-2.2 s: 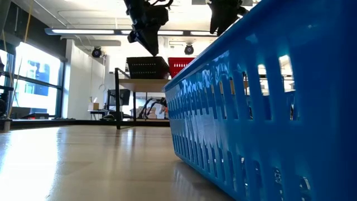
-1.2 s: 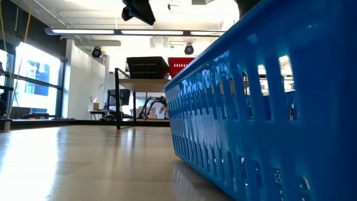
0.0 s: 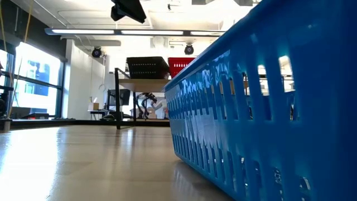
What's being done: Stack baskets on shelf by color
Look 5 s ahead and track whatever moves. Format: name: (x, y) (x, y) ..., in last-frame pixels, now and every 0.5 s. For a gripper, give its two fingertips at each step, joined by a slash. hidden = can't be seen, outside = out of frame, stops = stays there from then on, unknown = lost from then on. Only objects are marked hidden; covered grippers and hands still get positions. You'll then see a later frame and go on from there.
red plastic basket: hidden hidden hidden hidden hidden hidden hidden (301, 70) (237, 23) (210, 23) (198, 17)
robot's left gripper: (144, 22)/(145, 20) (144, 19)/(145, 16) (144, 18)/(145, 15) (144, 18)/(145, 15) (144, 18)/(145, 15) (144, 18)/(145, 15) (144, 18)/(145, 15) (143, 22)/(144, 20) (140, 29)/(142, 27) (138, 32)/(140, 30) (138, 32)/(140, 30)
robot's right gripper: outside outside outside outside outside outside outside outside (255, 29)/(255, 29) (215, 36)/(215, 36) (198, 22)/(198, 22)

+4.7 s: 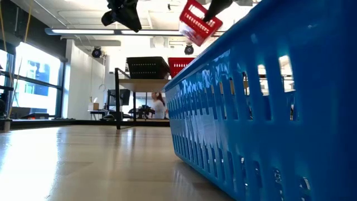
red plastic basket: (200, 22) (196, 13) (189, 23) (189, 38) (190, 48) (190, 54) (189, 60) (189, 64) stops
robot's left gripper: (138, 32)/(140, 30) (138, 32)/(140, 30) (138, 32)/(140, 30) (138, 32)/(140, 30) (139, 31)/(141, 29) (139, 31)/(141, 29) (139, 31)/(141, 29) (138, 31)/(140, 29) (129, 34)/(131, 32) (136, 40)/(137, 38) (144, 52)/(144, 50)
robot's right gripper: (204, 30)/(204, 30) (199, 21)/(199, 21) (192, 30)/(192, 30) (194, 46)/(194, 46) (194, 55)/(194, 55) (193, 60)/(193, 60) (192, 59)/(192, 59) (192, 54)/(193, 53) (185, 39)/(185, 42) (189, 45)/(190, 47) (198, 37)/(200, 38)

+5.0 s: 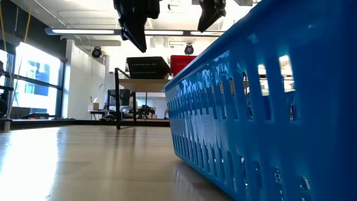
robot's left gripper: (144, 52)/(144, 50) (153, 54)/(154, 53) (153, 64)/(155, 64) (158, 60)/(159, 58) (150, 36)/(151, 34) (135, 23)/(136, 19) (123, 18)/(124, 14) (119, 17)/(120, 14) stops
robot's right gripper: (198, 37)/(200, 38) (199, 34)/(201, 36) (199, 35)/(201, 36) (200, 35)/(202, 36) (206, 27)/(208, 31) (225, 24)/(226, 27) (258, 27)/(259, 33) (275, 14)/(278, 22) (272, 19)/(277, 28) (287, 64)/(293, 71) (290, 105)/(298, 109)

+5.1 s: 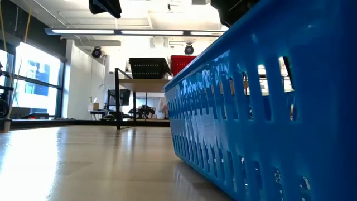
blue plastic basket: (274, 106) (268, 108) (255, 100) (216, 66) (183, 34) (201, 33) (230, 32) (230, 36) (226, 45) (226, 55) (226, 64)
robot's left gripper: (119, 18)/(120, 14) (119, 18)/(120, 14) (119, 18)/(119, 15) (119, 20)/(120, 18) (117, 15)/(118, 13) (119, 14)/(119, 12) (120, 14)/(121, 11) (123, 11)/(124, 9) stops
robot's right gripper: (293, 113)/(301, 116) (295, 146)/(304, 148) (281, 118)/(281, 118) (215, 72)/(215, 72) (185, 37)/(185, 37) (207, 34)/(207, 34) (241, 32)/(241, 32) (241, 37)/(241, 37) (235, 51)/(235, 51) (234, 61)/(234, 61) (234, 64)/(235, 65)

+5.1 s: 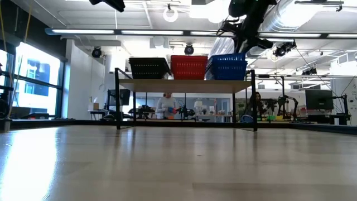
robot's left gripper: (123, 11)/(124, 9) (123, 11)/(124, 8) (118, 5)/(119, 2) (97, 25)/(96, 20) (90, 48)/(88, 44) (91, 58)/(89, 54) stops
robot's right gripper: (234, 64)/(236, 65) (235, 54)/(239, 56) (231, 36)/(236, 38) (220, 26)/(224, 29) (213, 17)/(217, 21) (218, 16)/(221, 19) outside (269, 8)/(269, 14) (286, 19)/(282, 25) (293, 36)/(287, 43) (292, 46)/(287, 53)

